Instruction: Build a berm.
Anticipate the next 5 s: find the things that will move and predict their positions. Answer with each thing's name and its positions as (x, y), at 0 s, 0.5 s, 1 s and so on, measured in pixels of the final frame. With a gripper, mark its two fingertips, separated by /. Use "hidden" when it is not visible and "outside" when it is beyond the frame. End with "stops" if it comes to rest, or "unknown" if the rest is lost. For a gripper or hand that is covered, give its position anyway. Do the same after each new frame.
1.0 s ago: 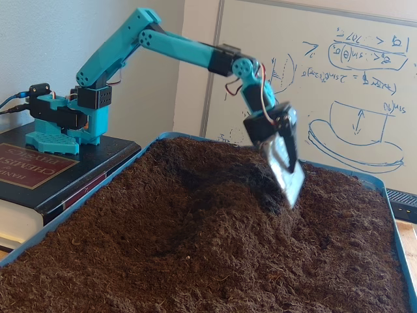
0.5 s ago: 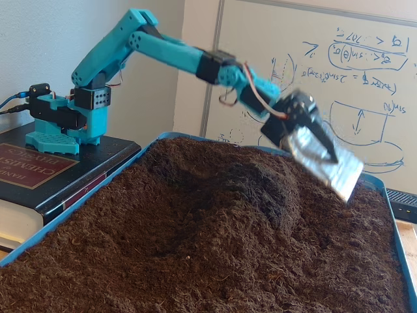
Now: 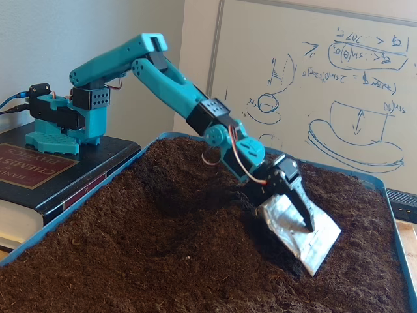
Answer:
silver metal scoop: (299, 232) (287, 243) (268, 238) (260, 224) (282, 170) (285, 194) (279, 238) (264, 265) (257, 273) (252, 266) (240, 256)
black robot gripper: (312, 231)/(306, 234) (298, 245)/(293, 245) (278, 241)/(273, 241) (269, 228)/(264, 228) (295, 176)/(290, 178) (299, 201)/(294, 203) (293, 245)/(287, 246) (277, 274)/(271, 274) (269, 283)/(264, 282) (262, 277)/(257, 275) (249, 265)/(244, 263)

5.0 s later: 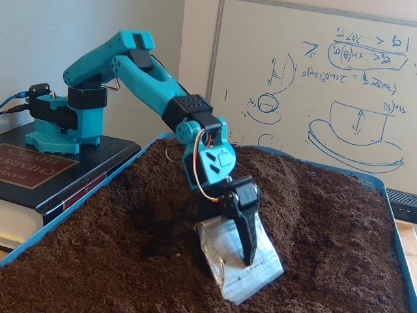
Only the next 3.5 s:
silver metal scoop: (240, 256) (230, 248) (271, 161) (224, 115) (184, 117) (156, 130) (136, 142) (139, 147)
black robot gripper: (249, 265)/(244, 263) (237, 257)/(233, 255) (282, 168)/(277, 170) (230, 124)/(226, 123) (188, 126)/(183, 124) (161, 138)/(156, 137) (142, 149)/(136, 148) (146, 153)/(140, 153)

